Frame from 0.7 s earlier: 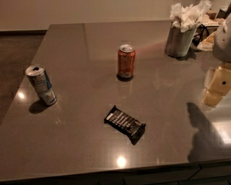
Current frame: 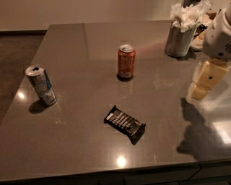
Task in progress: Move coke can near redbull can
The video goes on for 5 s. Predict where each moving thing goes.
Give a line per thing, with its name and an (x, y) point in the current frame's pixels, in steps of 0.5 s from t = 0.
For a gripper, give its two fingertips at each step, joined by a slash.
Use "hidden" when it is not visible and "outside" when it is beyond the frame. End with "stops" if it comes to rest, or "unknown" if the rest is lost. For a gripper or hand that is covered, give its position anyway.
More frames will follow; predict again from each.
red coke can: (126, 62) (126, 62) (126, 62) (126, 62) (126, 62) (125, 62) (122, 63) (108, 65) (93, 69) (80, 73) (68, 79)
robot gripper: (193, 103)/(189, 90) (165, 89)/(163, 78) (141, 79)/(141, 70) (129, 76)/(130, 67) (121, 72)/(124, 63) (117, 66)/(119, 60) (113, 63)/(116, 58) (99, 66)/(102, 60) (84, 70)/(88, 63) (70, 75)/(74, 68) (58, 82)/(62, 74)

